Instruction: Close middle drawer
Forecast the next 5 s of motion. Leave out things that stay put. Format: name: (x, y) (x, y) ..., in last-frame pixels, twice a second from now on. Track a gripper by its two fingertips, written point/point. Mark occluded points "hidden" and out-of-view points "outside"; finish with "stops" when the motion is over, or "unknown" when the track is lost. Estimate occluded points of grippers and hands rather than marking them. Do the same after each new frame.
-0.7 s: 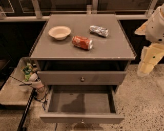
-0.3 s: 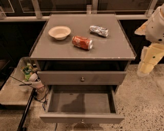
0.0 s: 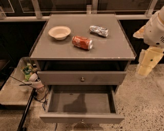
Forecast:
robot gripper: (133, 36)/(139, 77) (127, 57)/(131, 90) (123, 76)/(124, 94) (121, 87)/(120, 92) (120, 89)/(120, 92) (118, 93)/(117, 95) (113, 99)/(113, 101) (110, 105)/(110, 107) (109, 108)/(109, 111) (106, 113)/(106, 116) (102, 119)/(102, 122)

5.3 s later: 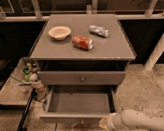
gray drawer with metal knob: (82, 104) (82, 104) (82, 104) (82, 104) (82, 103) (82, 100) (82, 97) (82, 95) (82, 95) (82, 92) (82, 91)
robot gripper: (99, 123)/(99, 125) (95, 124)/(95, 127) (94, 125)/(94, 127) (93, 124)/(93, 127) (94, 120)/(95, 129) (95, 116)/(96, 129) (95, 118)/(95, 125) (94, 116)/(94, 119) (94, 110)/(94, 112) (93, 106)/(93, 108) (93, 105)/(93, 107)

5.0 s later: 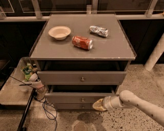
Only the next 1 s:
robot gripper: (93, 105)/(93, 107) (93, 104)/(93, 110) (94, 98)/(95, 119)

